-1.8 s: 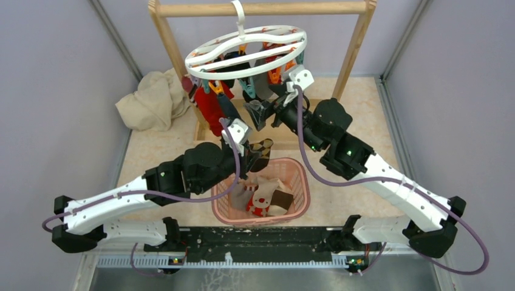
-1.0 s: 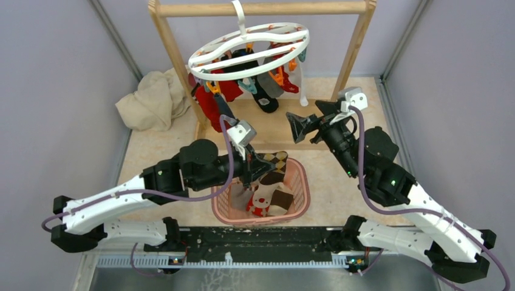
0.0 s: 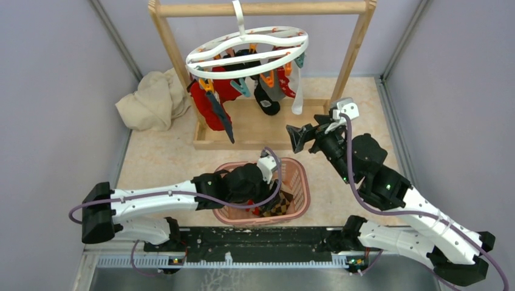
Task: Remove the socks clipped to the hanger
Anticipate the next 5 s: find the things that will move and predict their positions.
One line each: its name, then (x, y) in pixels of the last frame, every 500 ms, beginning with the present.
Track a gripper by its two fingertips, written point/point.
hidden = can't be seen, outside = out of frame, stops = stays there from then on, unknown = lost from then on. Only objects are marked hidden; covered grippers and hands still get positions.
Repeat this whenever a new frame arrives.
navy blue sock: (220, 115) (214, 116) (216, 115) (214, 114) stops
robot's left gripper: (270, 189)/(282, 200) (264, 173)/(282, 189) (230, 158)/(251, 168) (215, 159)/(239, 166) (223, 152)/(245, 158) (230, 147)/(251, 156) (217, 138)/(238, 146) (205, 145)/(226, 150) (213, 140)/(234, 144) (214, 128)/(231, 129) (221, 124)/(221, 124)
robot's right gripper: (288, 125)/(314, 115) (284, 127)/(310, 117) (274, 148)/(297, 138) (270, 151)/(292, 142) (268, 152)/(290, 143) (271, 152)/(293, 143) (269, 149)/(291, 139) (251, 136)/(271, 124) (262, 142)/(276, 133) (269, 146)/(282, 139) (267, 150)/(279, 142)

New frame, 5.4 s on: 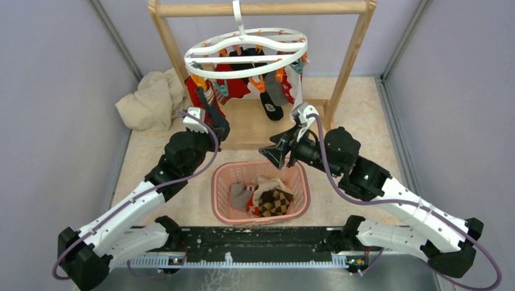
navy blue sock: (215, 113) (220, 113) (236, 116) (251, 114) (266, 115) (266, 118) (263, 118) stops
red sock: (202, 102) (200, 102) (204, 103) (219, 109) (232, 112) (237, 115) stops
robot's left gripper: (223, 128)/(223, 128) (227, 126)/(227, 126) (251, 129)/(251, 129) (269, 129)/(269, 129) (277, 130)/(277, 130) (272, 135)/(272, 135) (268, 135)/(268, 135) stops
robot's right gripper: (259, 148)/(269, 138) (255, 143)/(265, 132) (263, 139)/(274, 129) (284, 128)/(298, 119) (296, 117)/(311, 109) (272, 105)/(289, 95) (257, 102)/(277, 90) (249, 100)/(268, 87) (246, 95)/(266, 82) (265, 109)/(285, 96) (290, 123)/(309, 111)

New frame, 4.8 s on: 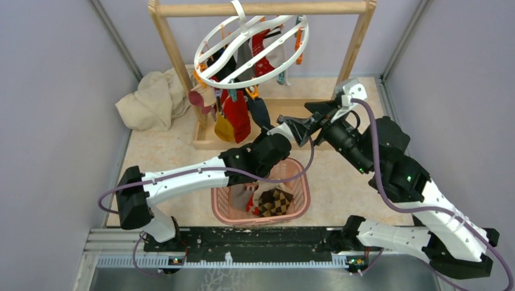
robot's right gripper: (285, 116)/(304, 103) (295, 127)/(314, 115) (272, 118)/(291, 105) (250, 111)/(269, 97) (241, 99)/(261, 86) (242, 90)/(260, 79) (243, 88)/(252, 82) (241, 87)/(248, 83) (236, 90)/(251, 79) (235, 87)/(251, 77) (235, 83)/(252, 73)

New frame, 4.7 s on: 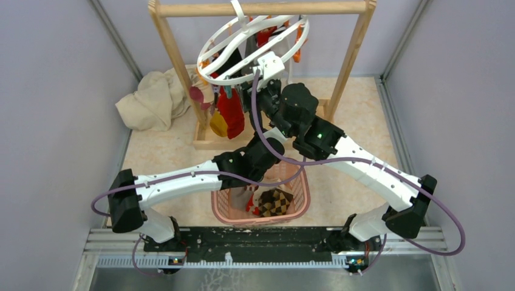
navy blue sock: (257, 118) (256, 118) (250, 119) (256, 127) (264, 141) (272, 149) (271, 157) (265, 170) (261, 177) (258, 179) (256, 180)
robot's left gripper: (260, 139)/(260, 139) (260, 138)/(260, 138) (259, 139)/(259, 139) (259, 139)/(259, 139) (262, 145)/(262, 145) (266, 146)/(266, 146) (264, 155)/(264, 155) (260, 168)/(260, 168) (254, 180)/(254, 180) (249, 182)/(249, 182) (229, 177)/(240, 182)
robot's right gripper: (235, 86)/(252, 76) (235, 82)/(251, 72) (240, 76)/(242, 75) (236, 85)/(253, 74) (264, 92)/(287, 82) (317, 95)/(341, 92) (342, 102)/(367, 104) (343, 109)/(368, 110) (337, 109)/(361, 111) (323, 112)/(348, 112) (306, 114)/(331, 112)

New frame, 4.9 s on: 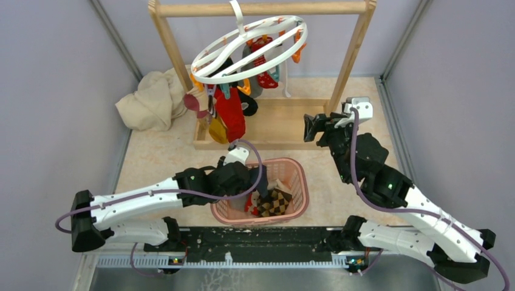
robot's left gripper: (229, 177)/(240, 182) (225, 167)/(246, 178) (224, 162)/(245, 175) (226, 164)/(247, 176) (234, 165)/(255, 177) (237, 161)/(257, 173) (236, 160)/(257, 172) (236, 160)/(257, 172) (236, 157)/(258, 168) (229, 143)/(251, 153) (228, 136)/(250, 145)
robot's right gripper: (306, 114)/(331, 112) (301, 115)/(325, 113) (292, 133)/(314, 129) (285, 143)/(305, 139) (278, 146)/(299, 142) (276, 144)/(297, 140) (276, 143)/(297, 138) (277, 142)/(297, 138) (277, 142)/(298, 137) stops

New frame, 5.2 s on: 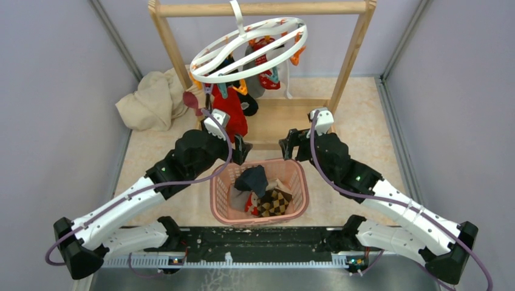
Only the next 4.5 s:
red sock: (230, 113) (227, 112) (223, 112) (222, 111) (224, 111) (229, 111) (232, 112) (235, 114) (238, 111) (241, 108)
robot's left gripper: (230, 134)/(251, 143) (226, 133)/(247, 142) (222, 137)/(242, 147) (223, 133)/(242, 143) (224, 127)/(243, 137) (236, 131)/(245, 137) (242, 130)/(243, 131) (241, 134)/(241, 134) (260, 139)/(260, 139) (260, 131)/(260, 131)
robot's right gripper: (281, 140)/(301, 136) (282, 139)/(302, 135) (281, 139)/(301, 136) (281, 139)/(301, 136) (283, 139)/(303, 135) (284, 140)/(304, 137) (284, 140)/(304, 137) (282, 141)/(301, 138) (283, 130)/(302, 124) (287, 117)/(308, 110)

